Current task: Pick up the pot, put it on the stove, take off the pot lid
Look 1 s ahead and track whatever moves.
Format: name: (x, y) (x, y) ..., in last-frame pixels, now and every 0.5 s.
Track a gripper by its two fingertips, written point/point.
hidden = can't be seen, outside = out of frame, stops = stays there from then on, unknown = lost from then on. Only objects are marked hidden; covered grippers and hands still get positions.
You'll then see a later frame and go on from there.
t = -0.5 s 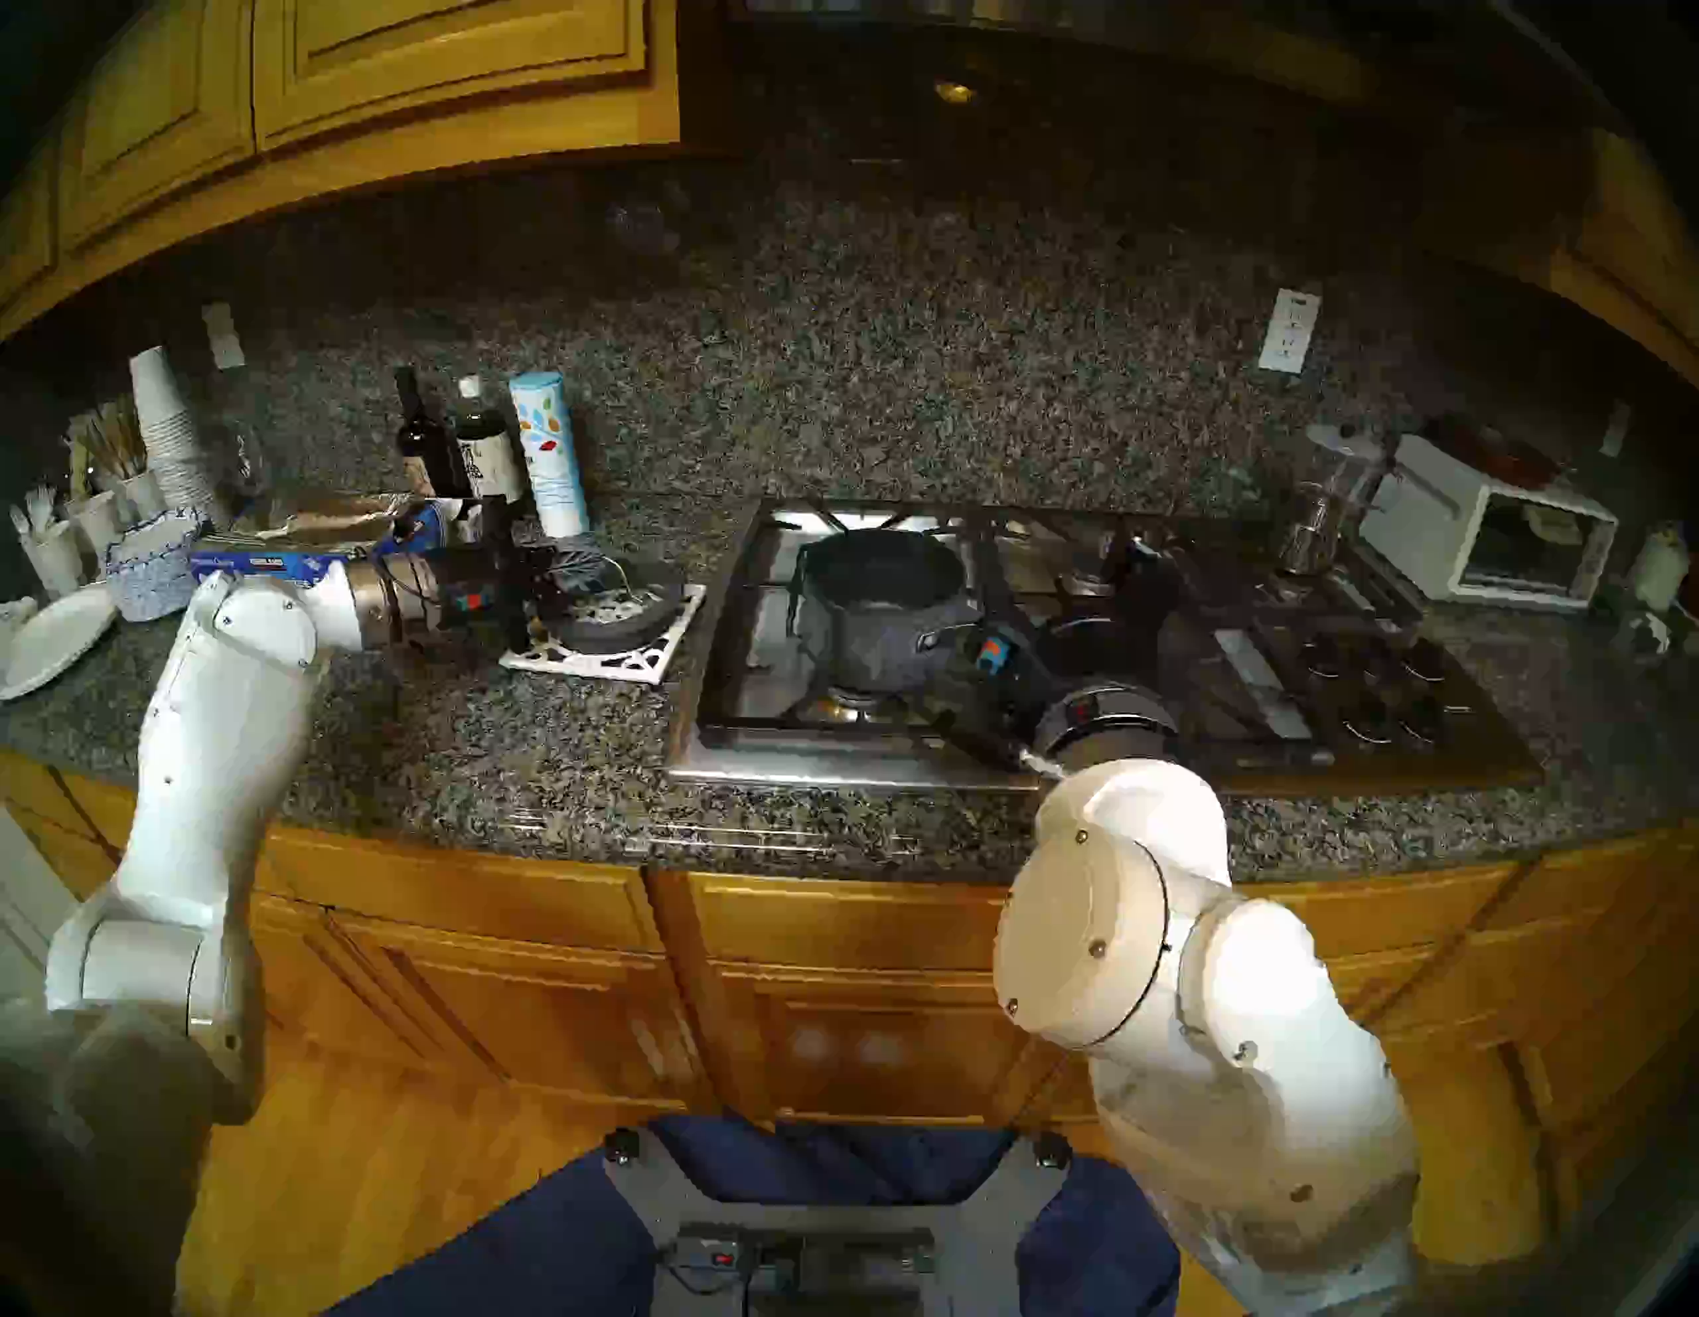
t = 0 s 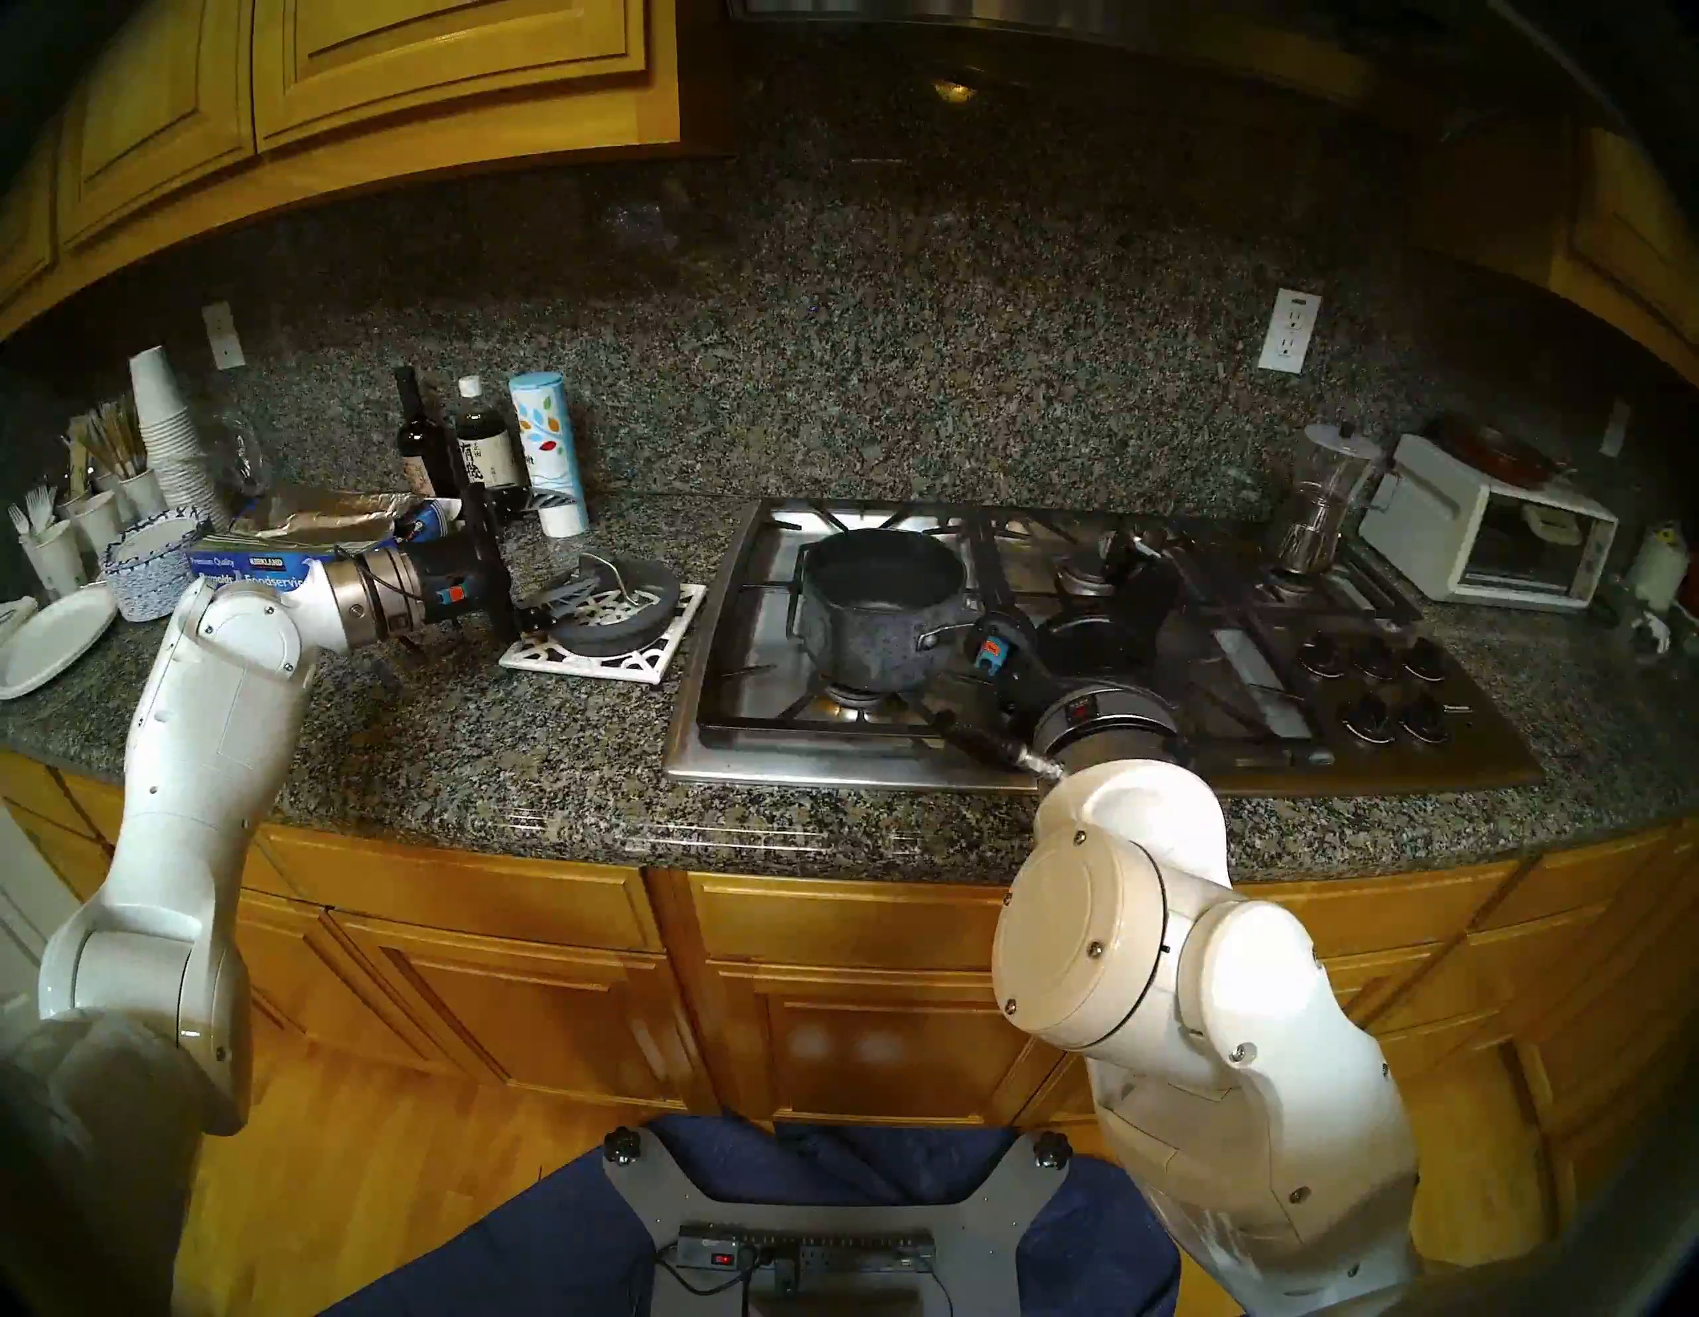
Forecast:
robot's left gripper: (547, 514)/(561, 584) (530, 506)/(546, 584) (482, 445)/(506, 528)

